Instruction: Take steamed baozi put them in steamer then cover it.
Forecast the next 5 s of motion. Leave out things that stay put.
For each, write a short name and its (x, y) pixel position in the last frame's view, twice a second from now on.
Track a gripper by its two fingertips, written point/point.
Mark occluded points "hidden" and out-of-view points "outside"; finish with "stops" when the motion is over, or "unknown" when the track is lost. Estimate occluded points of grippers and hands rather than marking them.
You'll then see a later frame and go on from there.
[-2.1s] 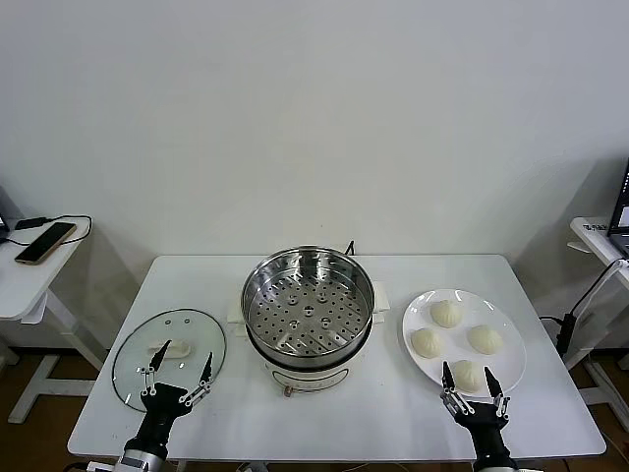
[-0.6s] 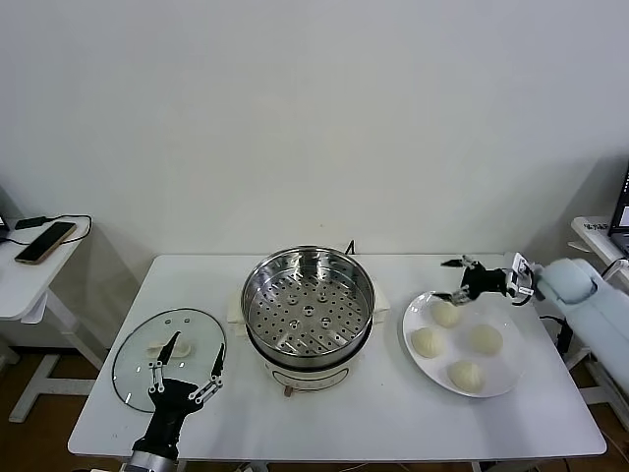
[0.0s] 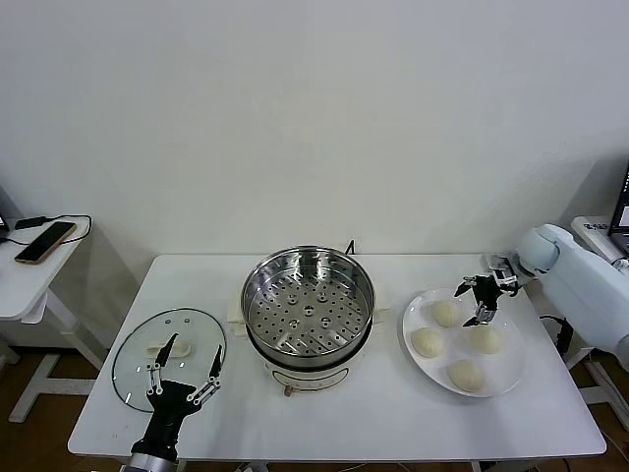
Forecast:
white baozi: (446, 314) (444, 310) (435, 290) (413, 271) (342, 253) (313, 277) (310, 283) stops
robot's right gripper: (459, 295)/(468, 326) (450, 298)/(460, 328) (447, 290)/(457, 315) (389, 238)/(411, 259) (320, 250)/(350, 259) (300, 274)/(330, 279) (300, 271)/(336, 278) (383, 246)/(409, 275) (426, 301)/(441, 333) (427, 324)/(438, 356) (429, 327)/(437, 354)

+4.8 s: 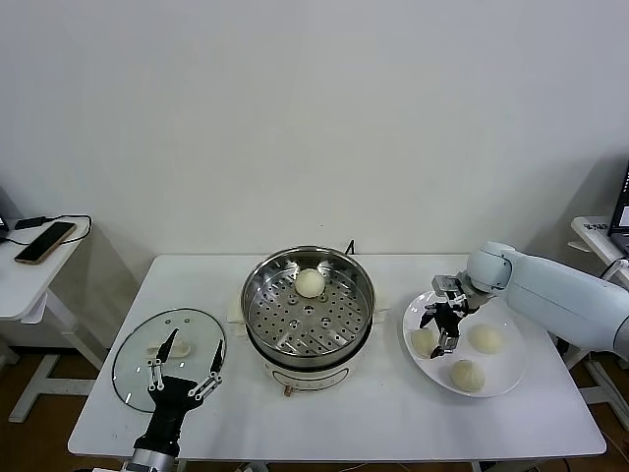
white baozi: (427, 342) (429, 313) (375, 281) (307, 288) (281, 307) (275, 315) stops
white baozi: (467, 375) (467, 375) (467, 375) (467, 375) (467, 375) (467, 375) (467, 375) (467, 375) (467, 375) (466, 372) (447, 329)
robot's right gripper: (426, 328)/(435, 357) (430, 302)/(440, 328) (359, 255)/(373, 282) (298, 280)/(311, 306) (274, 296)/(286, 322) (280, 287)/(296, 319) (379, 269)/(398, 302) (445, 322)/(464, 356) (460, 352)/(478, 387) (464, 361)/(479, 389) (438, 300)/(454, 327)

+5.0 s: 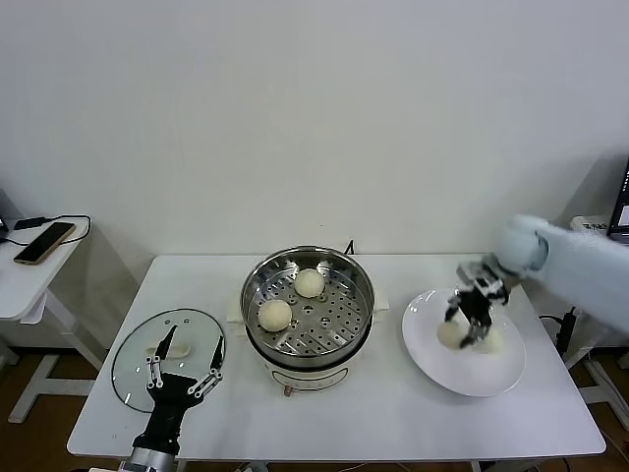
white baozi: (453, 333) (369, 266) (320, 312) (312, 342) stops
white baozi: (485, 339) (485, 339) (485, 339) (485, 339) (485, 339) (485, 339) (485, 339) (484, 334) (483, 329) (483, 324) (414, 302)
robot's left gripper: (173, 325)/(221, 336) (172, 323)/(220, 333) (168, 322)/(217, 331) (164, 321)/(212, 329) (162, 319)/(211, 328) (166, 319)/(215, 327) (165, 318)/(214, 326) (163, 320)/(212, 328) (164, 320)/(213, 328) (164, 318)/(213, 327) (171, 315)/(219, 325)
robot's right gripper: (442, 308)/(458, 334) (350, 259)/(377, 278) (305, 316)/(339, 318) (298, 347)/(333, 341) (296, 318)/(337, 314) (383, 244)/(413, 271) (471, 281)/(486, 313) (487, 314)/(498, 346) (486, 322)/(495, 352) (481, 309)/(489, 334) (412, 260)/(424, 286)

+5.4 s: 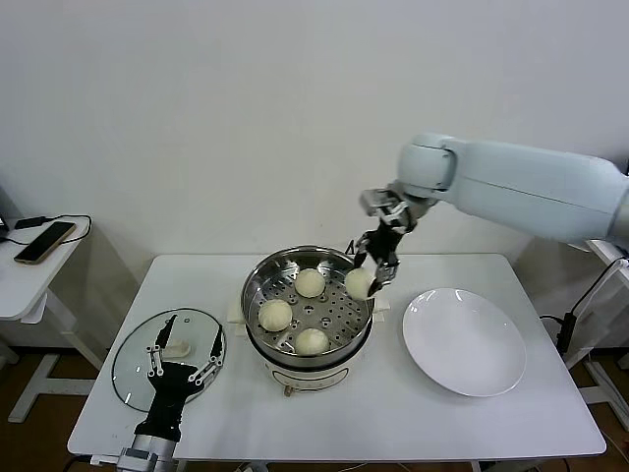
white baozi: (360, 283) (353, 294) (345, 304) (341, 311) stops
glass lid with white handle: (169, 360) (169, 360) (169, 360) (169, 360) (169, 360) (169, 360) (169, 360) (169, 360) (169, 360) (169, 360) (157, 349)
robot's left gripper: (173, 315)/(221, 325) (169, 316)/(217, 325) (168, 315)/(216, 325) (164, 311)/(213, 321) (163, 304)/(209, 318) (152, 311)/(184, 330) (147, 332)/(162, 354) (153, 327)/(162, 350) (161, 318)/(169, 340) (165, 321)/(169, 334) (162, 326)/(163, 329)
robot's right gripper: (357, 272)/(372, 298) (339, 291)/(354, 314) (338, 290)/(356, 319) (308, 265)/(322, 300) (331, 166)/(306, 200) (461, 195)/(420, 202) (493, 260)/(451, 259) (503, 277)/(462, 274) (505, 284)/(463, 281) stops

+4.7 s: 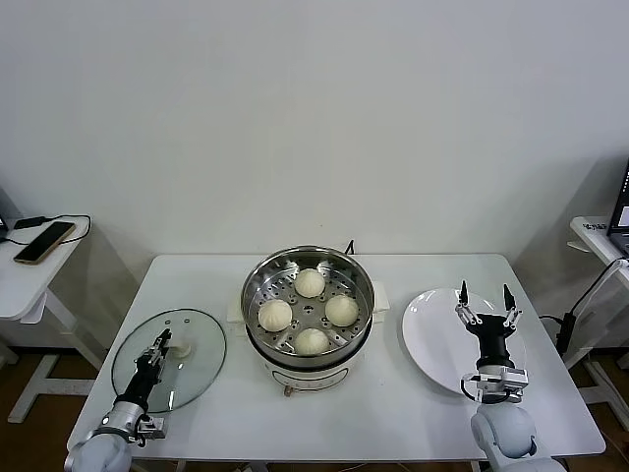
glass lid with white handle: (169, 360) (148, 341) (187, 270) (227, 281) (267, 291) (307, 301) stops
robot's left gripper: (168, 325)/(170, 333) (150, 309)/(151, 313) (172, 232)/(175, 235) (271, 241)/(273, 245) (299, 253)/(300, 258) (306, 260)/(307, 265) (313, 259)/(313, 263) (311, 259)/(311, 263) (313, 261)/(313, 267) (309, 254)/(313, 277) (286, 258)/(300, 289)
robot's right gripper: (509, 286)/(467, 282) (508, 282)/(466, 278) (504, 280)/(462, 277) (505, 286)/(463, 281) (500, 288)/(458, 284) stops

